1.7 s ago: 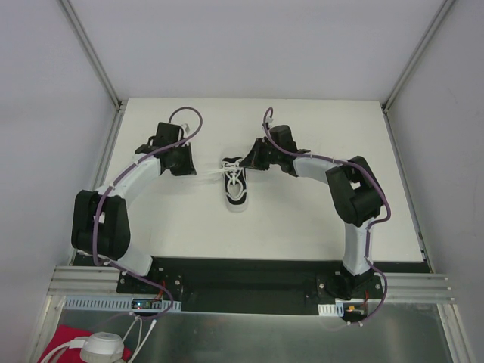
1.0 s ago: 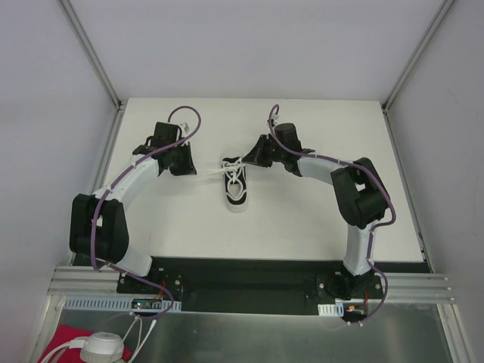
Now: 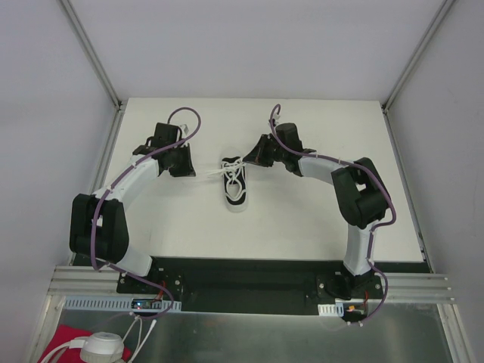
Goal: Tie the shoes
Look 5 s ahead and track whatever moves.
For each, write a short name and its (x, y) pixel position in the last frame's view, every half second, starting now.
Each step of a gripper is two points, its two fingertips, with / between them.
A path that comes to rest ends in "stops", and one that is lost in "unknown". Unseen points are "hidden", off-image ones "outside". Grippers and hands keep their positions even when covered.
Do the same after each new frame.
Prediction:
robot's left gripper: (194, 174)/(194, 174) (203, 174)/(204, 174) stops
robot's right gripper: (244, 160)/(244, 160) (240, 157)/(251, 162) (244, 159)/(252, 161) (233, 172)/(239, 173) (233, 173)/(237, 174) (234, 175)/(234, 175) (235, 175)/(235, 175) (235, 173)/(235, 173) (234, 175)/(234, 175) (229, 178)/(229, 178) (231, 178)/(236, 179)

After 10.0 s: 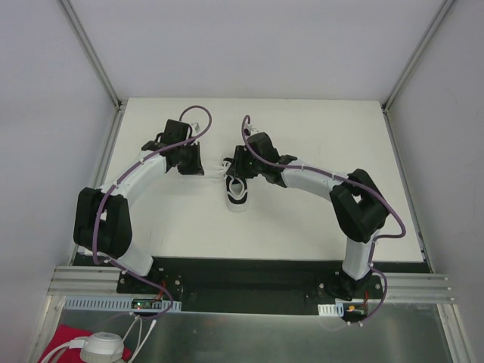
robot's right gripper: (228, 173)/(232, 173) (227, 172)/(231, 173) (228, 173)/(231, 173) (229, 171)/(229, 171) (230, 171)/(231, 171) (228, 170)/(231, 171) (228, 171)/(228, 171) (230, 172)/(230, 172) (233, 173)/(233, 173) (240, 168)/(246, 169) (243, 164)/(252, 168)

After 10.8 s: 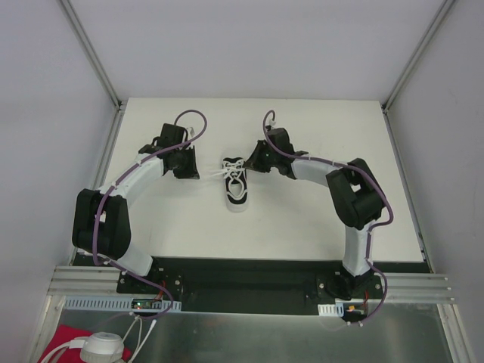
robot's left gripper: (198, 177)/(198, 177) (198, 177)/(198, 177) (199, 179)/(200, 179) (206, 177)/(207, 177) (212, 171)/(213, 171) (210, 165)/(211, 165) stops
robot's right gripper: (244, 166)/(244, 166) (248, 167)/(248, 167) (243, 163)/(251, 166) (240, 159)/(248, 159) (235, 176)/(243, 170) (225, 176)/(231, 168) (223, 178)/(228, 170) (226, 176)/(227, 174) (226, 175)/(226, 175) (226, 176)/(226, 176) (222, 178)/(222, 178)

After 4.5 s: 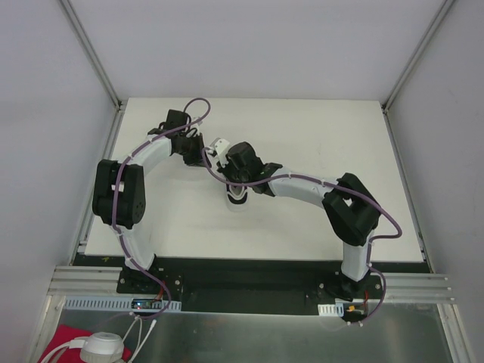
robot's right gripper: (226, 176)/(226, 176) (222, 178)/(222, 178) (218, 182)/(218, 182) (215, 185)/(221, 178) (230, 166)/(235, 163) (248, 164)/(260, 156) (243, 170)/(250, 161) (241, 172)/(246, 163) (240, 171)/(244, 166) stops

